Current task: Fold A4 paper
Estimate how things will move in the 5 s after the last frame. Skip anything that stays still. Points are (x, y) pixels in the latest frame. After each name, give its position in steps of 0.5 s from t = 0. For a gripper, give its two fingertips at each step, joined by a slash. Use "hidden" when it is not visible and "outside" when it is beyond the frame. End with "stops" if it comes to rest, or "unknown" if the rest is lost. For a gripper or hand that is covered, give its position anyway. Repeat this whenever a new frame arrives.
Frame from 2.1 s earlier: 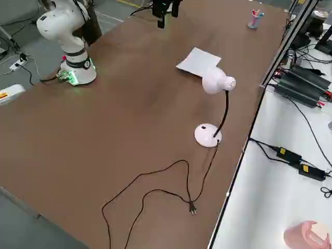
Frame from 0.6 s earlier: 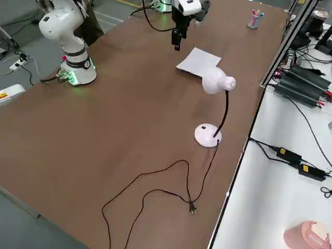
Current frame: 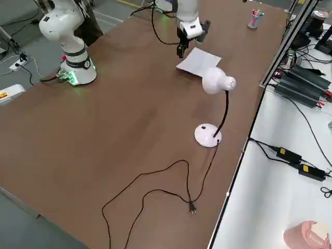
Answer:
robot's left gripper: (245, 1)/(245, 1) (241, 19)/(241, 19) (234, 35)/(234, 35) (229, 44)/(229, 44) (220, 53)/(220, 53) (217, 56)/(217, 56) stops
robot's right gripper: (182, 57)/(186, 47) (180, 66)/(182, 63) (180, 70)/(181, 70) (180, 74)/(180, 74) (182, 74)/(183, 72) (182, 73)/(182, 73) (185, 72)/(185, 72) (188, 70)/(188, 70) (190, 62)/(190, 62) (190, 58)/(190, 58) (192, 50)/(192, 49)

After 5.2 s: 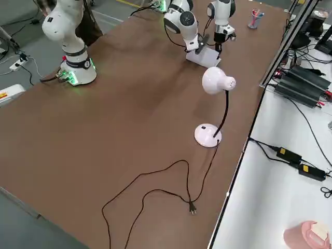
robot's left gripper: (217, 58)/(217, 58) (217, 58)/(217, 58) (218, 58)/(218, 58) (226, 50)/(226, 50) (232, 44)/(232, 41) (243, 36)/(239, 31) (246, 34)/(241, 30) (255, 29)/(250, 26) (262, 19)/(260, 15) outside outside
robot's right gripper: (193, 49)/(193, 49) (191, 54)/(191, 54) (190, 56)/(190, 56) (189, 57)/(189, 57) (191, 56)/(191, 56) (195, 59)/(195, 59) (200, 61)/(200, 61) (205, 63)/(205, 63) (210, 65)/(210, 65) (214, 67)/(214, 67) (217, 61)/(218, 59)

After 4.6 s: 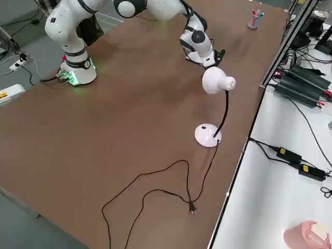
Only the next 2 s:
robot's right gripper: (214, 67)/(214, 67) (218, 57)/(219, 55) (212, 51)/(215, 38) (192, 56)/(195, 41) (167, 46)/(174, 33)

